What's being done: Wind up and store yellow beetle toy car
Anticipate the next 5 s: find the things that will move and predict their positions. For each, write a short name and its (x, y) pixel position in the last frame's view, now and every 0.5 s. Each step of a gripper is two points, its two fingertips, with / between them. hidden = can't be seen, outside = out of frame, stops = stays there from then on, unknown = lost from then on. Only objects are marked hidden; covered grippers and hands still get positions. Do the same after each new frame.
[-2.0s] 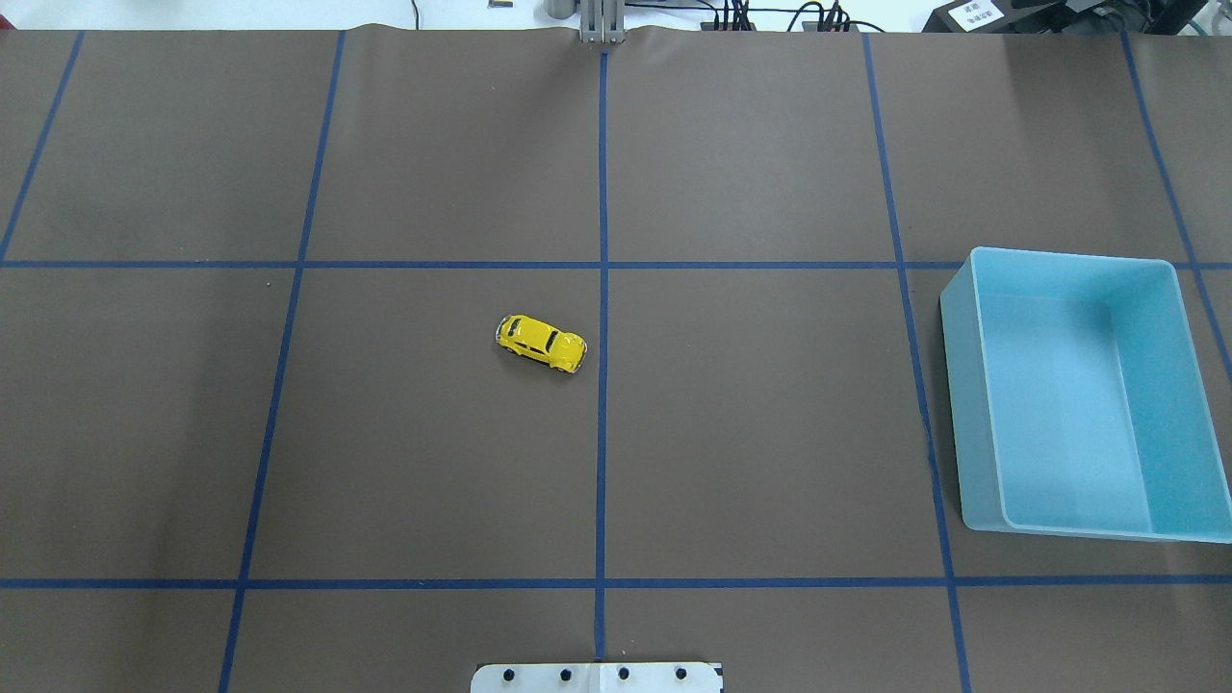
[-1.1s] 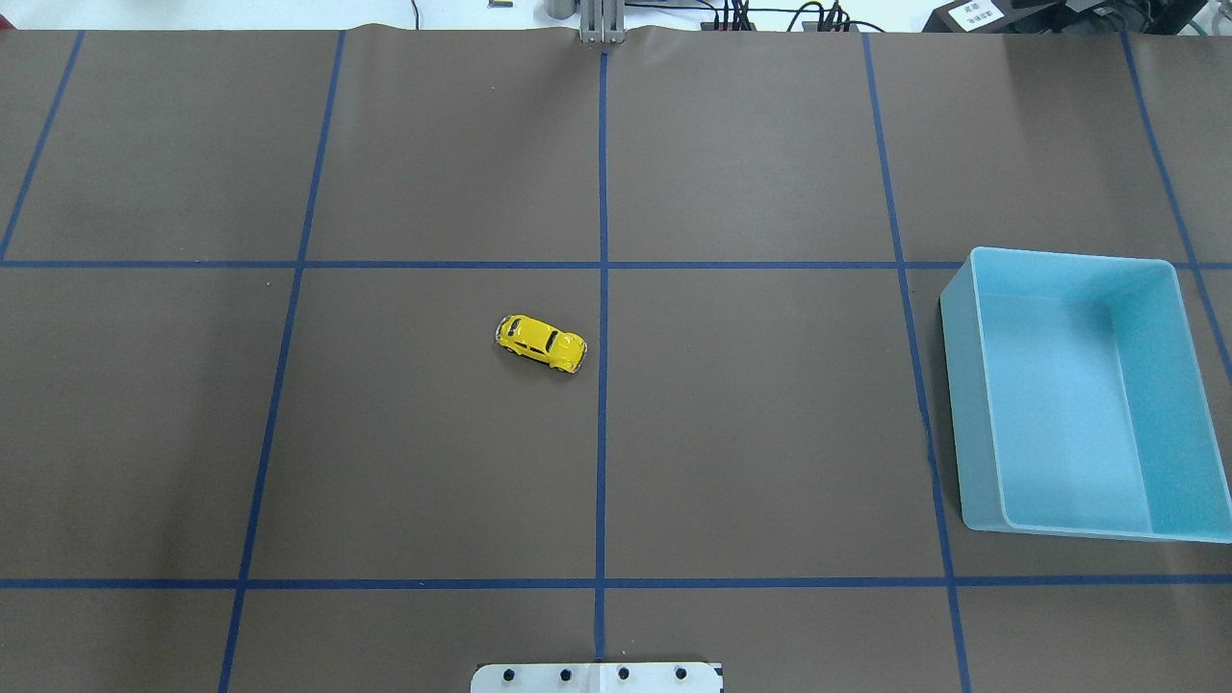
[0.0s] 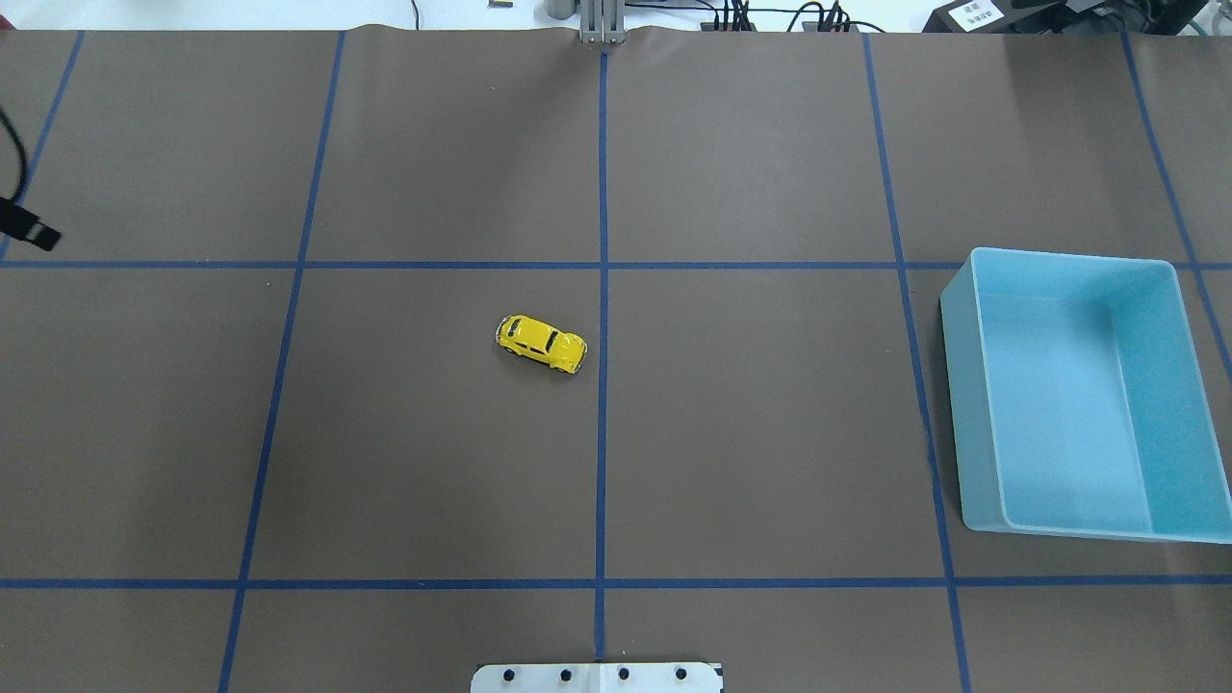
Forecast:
yellow beetle toy car: (541, 345) (541, 345) (541, 345) (541, 345) (541, 345) (541, 345) (541, 345) (541, 345) (541, 345) (540, 344) (513, 324)
robot's left gripper: outside/(51, 244) (247, 229)/(286, 280) (408, 272)/(435, 338) (479, 243)/(471, 315) (539, 295)/(512, 361) (560, 319)/(535, 384) (567, 314)/(543, 377) (572, 315)/(548, 377) (574, 319)/(552, 373) (578, 327)/(558, 373) (576, 327)/(562, 361)

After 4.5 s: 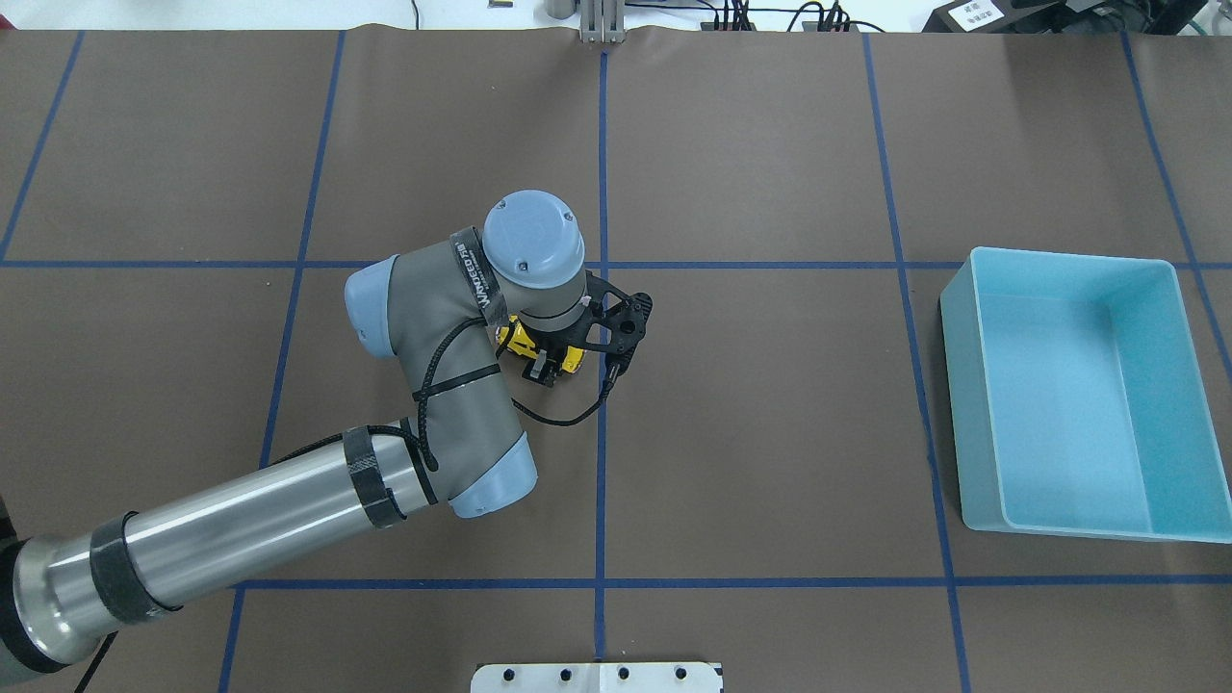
yellow beetle toy car: (541, 345) (514, 325) (487, 305) hidden hidden hidden hidden (333, 394) (326, 397) (319, 400) (312, 402)
robot's left gripper: (578, 326)/(557, 373) (576, 329)/(562, 363) (535, 285)/(526, 322) (450, 308)/(447, 348) (374, 350)/(368, 389) (369, 368)/(360, 406) (371, 371)/(363, 408) (368, 371)/(362, 408) (362, 374)/(356, 412) (350, 380)/(343, 417) (338, 385)/(330, 422)

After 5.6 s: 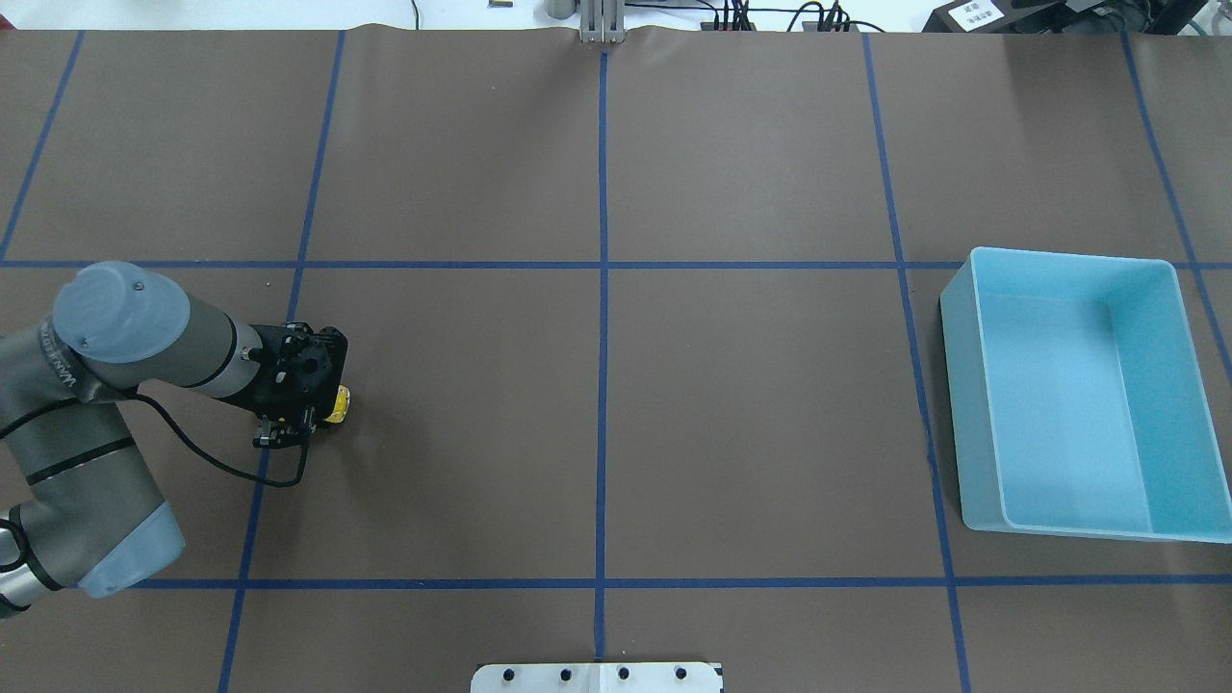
yellow beetle toy car: (304, 404) (292, 411) (280, 414) (273, 416) (266, 418) (258, 420) (257, 422) (312, 427) (450, 443) (571, 456) (585, 458)
robot's left gripper: (335, 386)/(327, 424) (325, 395)/(315, 432) (314, 399)/(305, 436) (305, 403)/(296, 440) (300, 404)/(290, 442) (292, 405)/(282, 443) (289, 406)/(279, 444) (273, 365)/(253, 435) (225, 323)/(211, 394) (118, 276)/(119, 346) outside/(21, 303)

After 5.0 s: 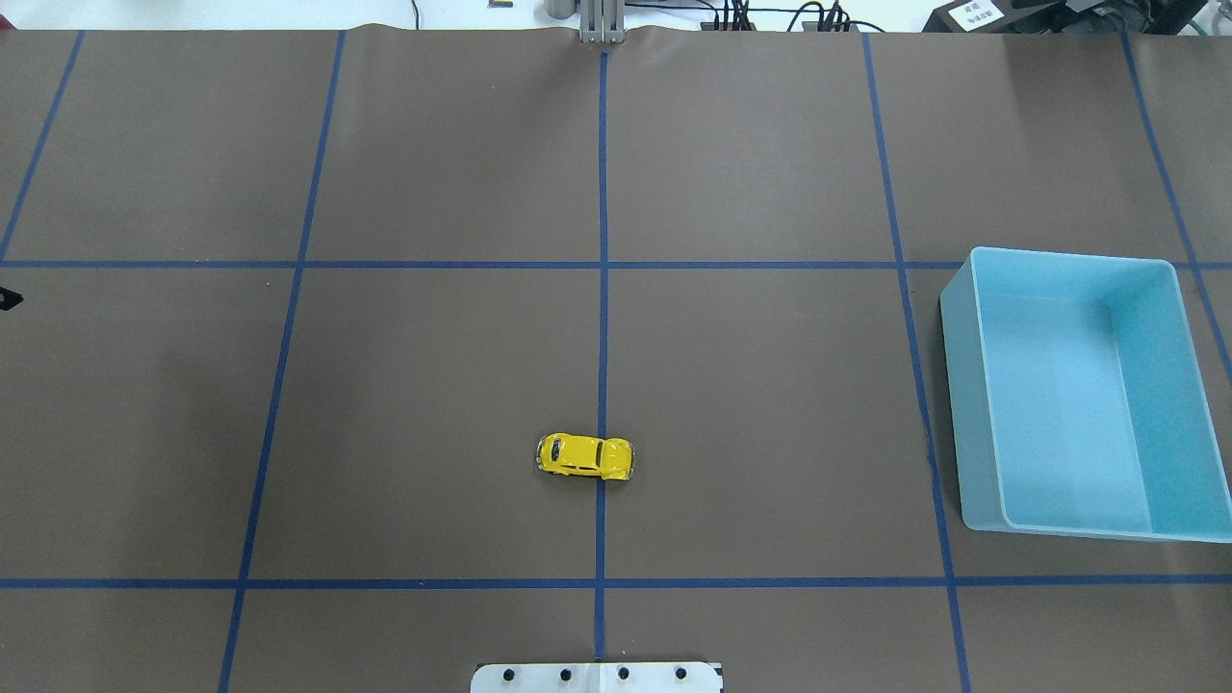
robot's left gripper: outside/(17, 302) outside outside outside outside outside stops
robot's right gripper: outside outside outside (1194, 234)/outside (944, 240)/(994, 199) (811, 319)/(845, 256) (733, 424)/(753, 352) (634, 489)/(655, 415) (602, 499)/(623, 424) (585, 464)/(603, 392) (569, 464)/(587, 393)

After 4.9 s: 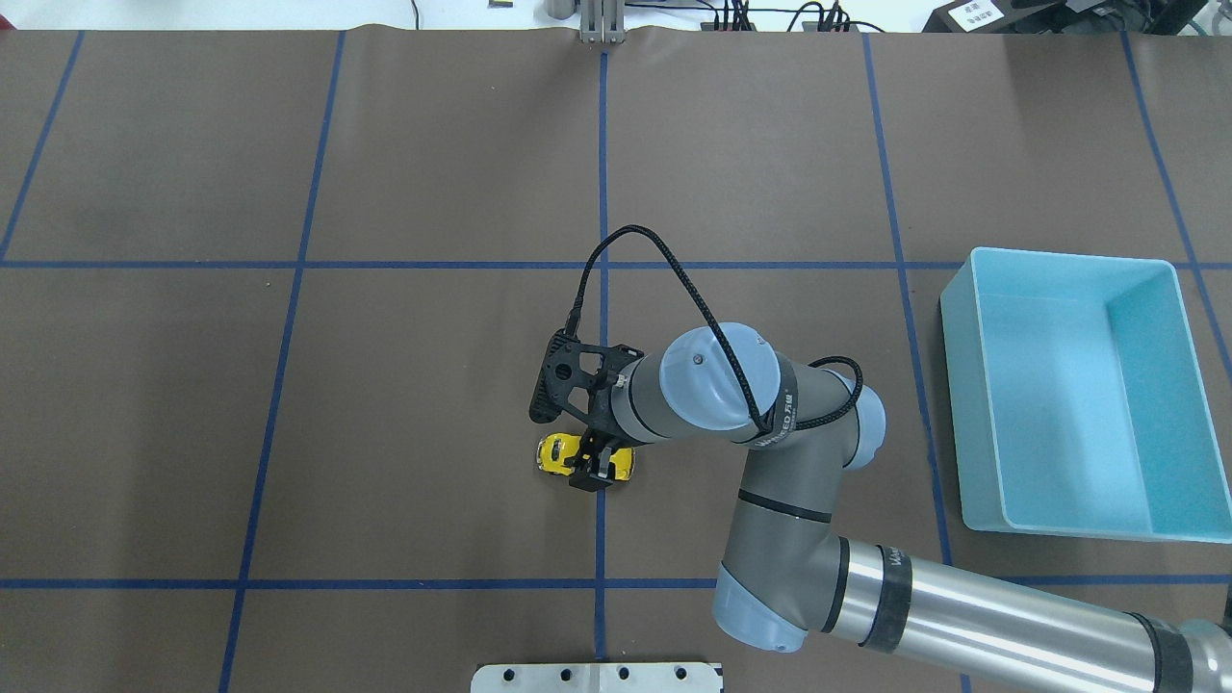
yellow beetle toy car: (585, 458) (585, 458) (585, 458) (581, 459) (612, 404) (774, 305) (937, 312) (1067, 321) (1080, 338) (1081, 352) (1065, 372)
robot's right gripper: (570, 460)/(588, 389) (563, 482)/(580, 412) (560, 492)/(577, 423) (561, 473)/(570, 438) (570, 421)/(581, 384) (749, 311)/(761, 273) (970, 299)/(972, 260) (1052, 344)/(1047, 306) (1064, 358)/(1059, 323) (1063, 366)/(1059, 333) (1045, 389)/(1040, 357)

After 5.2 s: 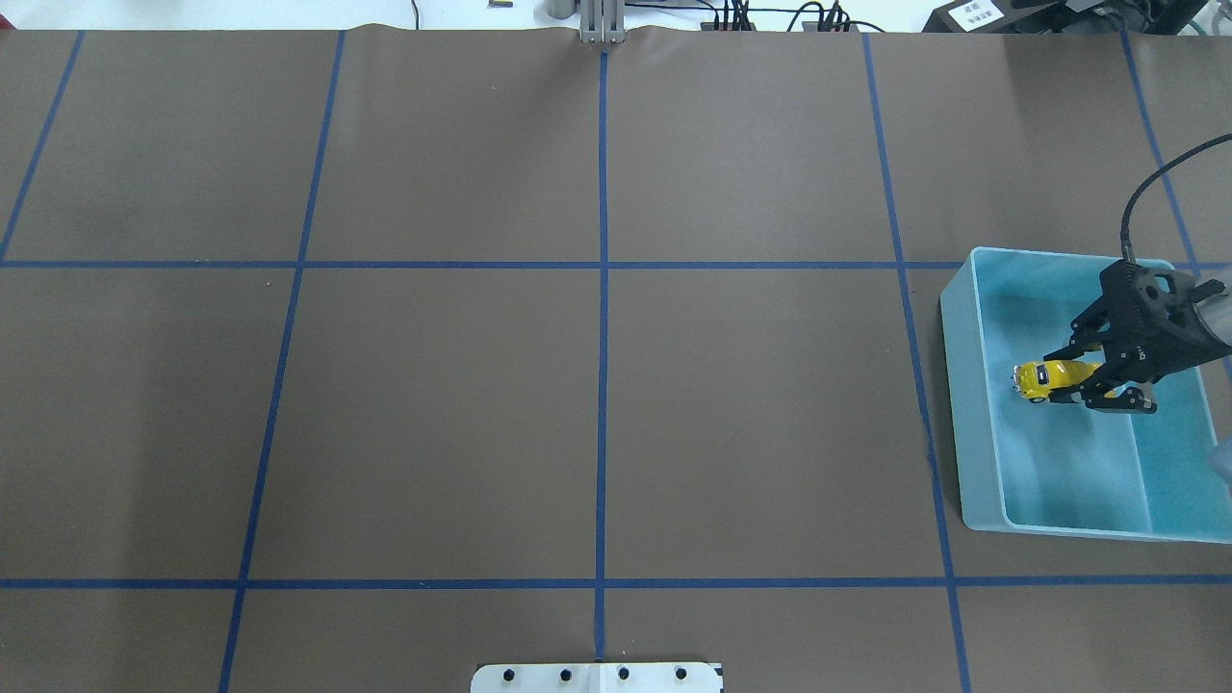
robot's right gripper: (1041, 394)/(1036, 362) (1041, 403)/(1032, 353) (1060, 373)/(1059, 305) (1130, 292)/(1160, 237) (1193, 249)/outside outside outside outside outside stops

